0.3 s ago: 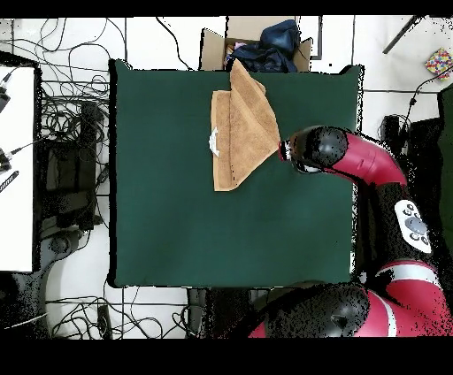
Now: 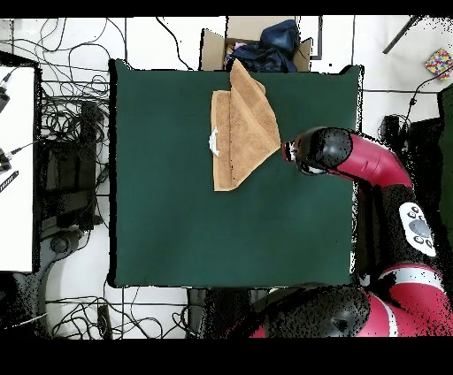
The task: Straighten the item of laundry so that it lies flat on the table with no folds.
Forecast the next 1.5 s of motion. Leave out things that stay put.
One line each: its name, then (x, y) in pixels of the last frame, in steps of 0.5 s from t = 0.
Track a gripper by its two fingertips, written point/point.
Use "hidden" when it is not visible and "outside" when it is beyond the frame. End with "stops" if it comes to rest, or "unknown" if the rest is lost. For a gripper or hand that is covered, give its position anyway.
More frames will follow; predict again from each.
gripper: (289, 152)/(301, 149) (293, 149)/(305, 147) (283, 147)/(295, 144) (253, 139)/(265, 137)

